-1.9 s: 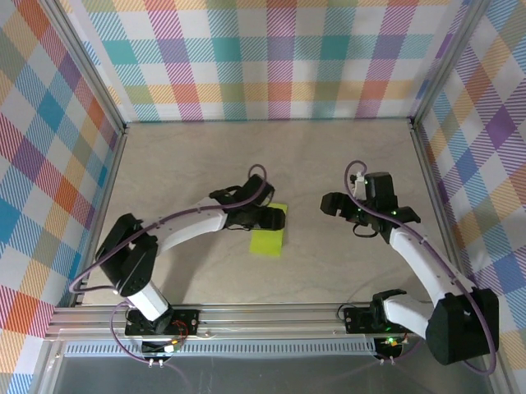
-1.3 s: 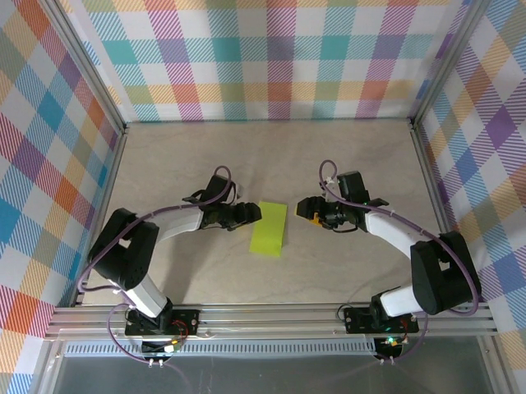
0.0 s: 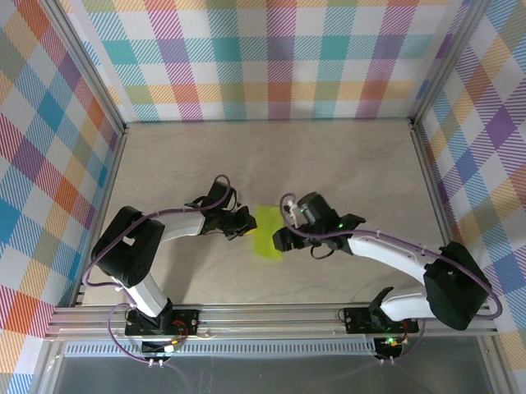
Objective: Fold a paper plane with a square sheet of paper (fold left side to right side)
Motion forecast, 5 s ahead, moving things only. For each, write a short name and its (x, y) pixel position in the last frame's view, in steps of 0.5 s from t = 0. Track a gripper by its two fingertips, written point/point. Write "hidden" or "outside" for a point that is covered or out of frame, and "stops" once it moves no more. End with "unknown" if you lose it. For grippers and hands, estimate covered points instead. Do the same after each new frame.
robot's left gripper: (257, 228)/(257, 228) (257, 228)/(257, 228) (257, 229)/(257, 229) (248, 228)/(255, 224) (250, 216)/(253, 215) (268, 219)/(268, 218) (267, 224)/(267, 224) stops
robot's right gripper: (276, 242)/(289, 236) (262, 268)/(274, 250) (257, 255)/(264, 243) (263, 249)/(263, 249) (265, 248)/(266, 248) (267, 250)/(267, 249) (269, 246)/(270, 246) (277, 245)/(278, 245) stops

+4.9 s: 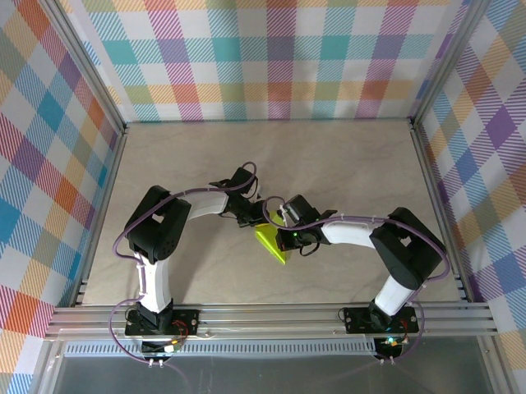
robot's left gripper: (268, 224)/(268, 224) (267, 217)/(267, 217) (260, 224)/(262, 224) (268, 232)/(269, 232) (265, 237)/(265, 237) stops
robot's right gripper: (280, 243)/(281, 243) (279, 243)/(279, 243) (278, 243)/(278, 243) (277, 243)/(277, 243) (276, 243)/(277, 243) (278, 241)/(279, 241) (285, 234)/(288, 234) (273, 254)/(273, 254) (276, 258)/(276, 258) (277, 259)/(278, 259) (280, 264)/(281, 264)

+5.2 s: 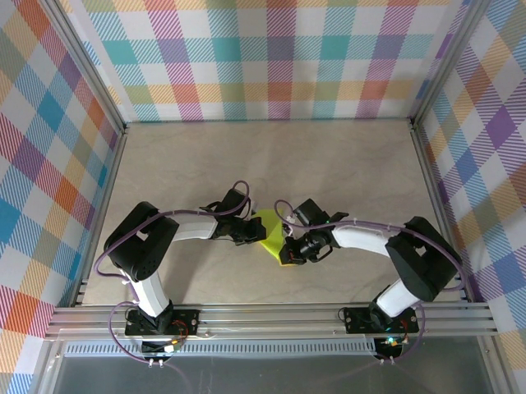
robot's left gripper: (265, 238)/(265, 238) (265, 238)/(265, 238) (265, 237)/(265, 237) (270, 245)/(270, 245) (272, 249)/(272, 249) (271, 249)/(271, 249) (264, 242)/(264, 242) (248, 227)/(248, 227) (258, 229)/(259, 229) (264, 236)/(264, 236) (265, 236)/(265, 236)
robot's right gripper: (281, 264)/(282, 264) (275, 256)/(276, 256) (277, 258)/(278, 258) (278, 259)/(278, 259) (278, 260)/(279, 260) (279, 260)/(279, 260) (279, 260)/(279, 260) (279, 260)/(279, 260) (278, 258)/(278, 258) (277, 258)/(278, 258) (271, 248)/(271, 248)

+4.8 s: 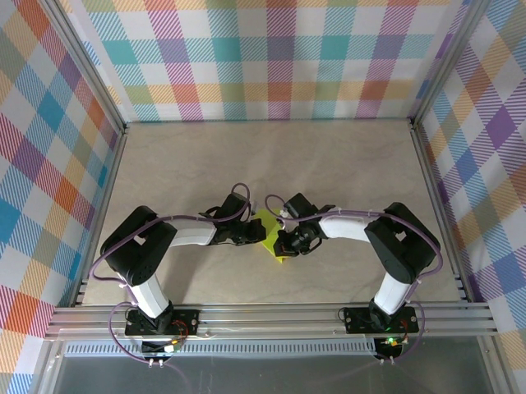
robot's left gripper: (264, 236)/(265, 236) (265, 236)/(265, 236) (264, 236)/(265, 236) (264, 236)/(265, 236) (264, 236)/(265, 236) (264, 236)/(264, 236) (264, 236)/(264, 236) (263, 232)/(269, 231) (244, 215)/(256, 212) (240, 217)/(252, 214) (238, 215)/(251, 212)
robot's right gripper: (276, 256)/(277, 256) (270, 249)/(270, 249) (270, 252)/(270, 252) (276, 260)/(276, 260) (281, 265)/(281, 265) (280, 261)/(281, 261) (280, 261)/(280, 261) (285, 255)/(286, 255) (279, 231)/(288, 230) (277, 234)/(283, 233) (279, 236)/(286, 236)

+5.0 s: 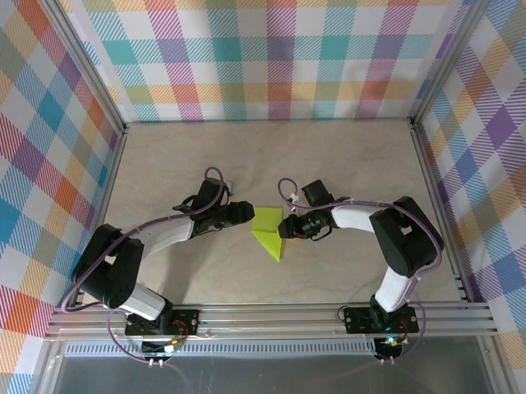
robot's left gripper: (238, 215)/(251, 212) (238, 216)/(251, 213) (238, 216)/(251, 213) (248, 215)/(259, 212) (258, 215)/(260, 214) (258, 212)/(258, 212) (259, 212)/(259, 212) (260, 211)/(260, 211) (259, 211)/(259, 211) (256, 213)/(260, 210) (234, 200)/(242, 195)
robot's right gripper: (279, 236)/(286, 236) (279, 238)/(283, 238) (283, 236)/(283, 236) (284, 231)/(285, 231) (284, 230)/(285, 230) (284, 230)/(295, 226) (268, 248)/(281, 239) (271, 244)/(282, 236) (274, 242)/(280, 238) (276, 240)/(277, 240) (271, 243)/(271, 243)

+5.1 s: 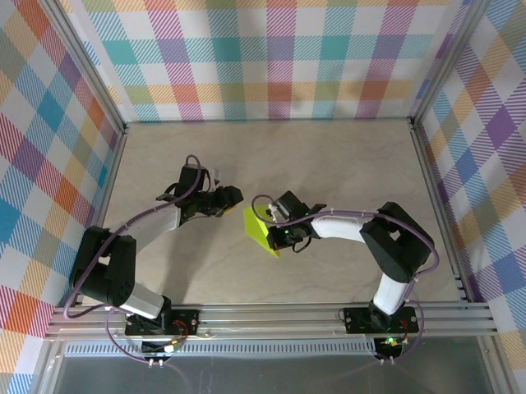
robot's left gripper: (235, 204)/(243, 199) (248, 221)/(256, 216) (258, 222)/(266, 218) stops
robot's right gripper: (272, 244)/(272, 243) (272, 240)/(272, 240) (272, 241)/(273, 241) (272, 242)/(273, 242) (272, 243)/(273, 243) (271, 234)/(278, 235) (270, 228)/(276, 229) (268, 228)/(271, 229) (269, 230)/(271, 230) (273, 231)/(275, 231) (274, 231)/(276, 231)

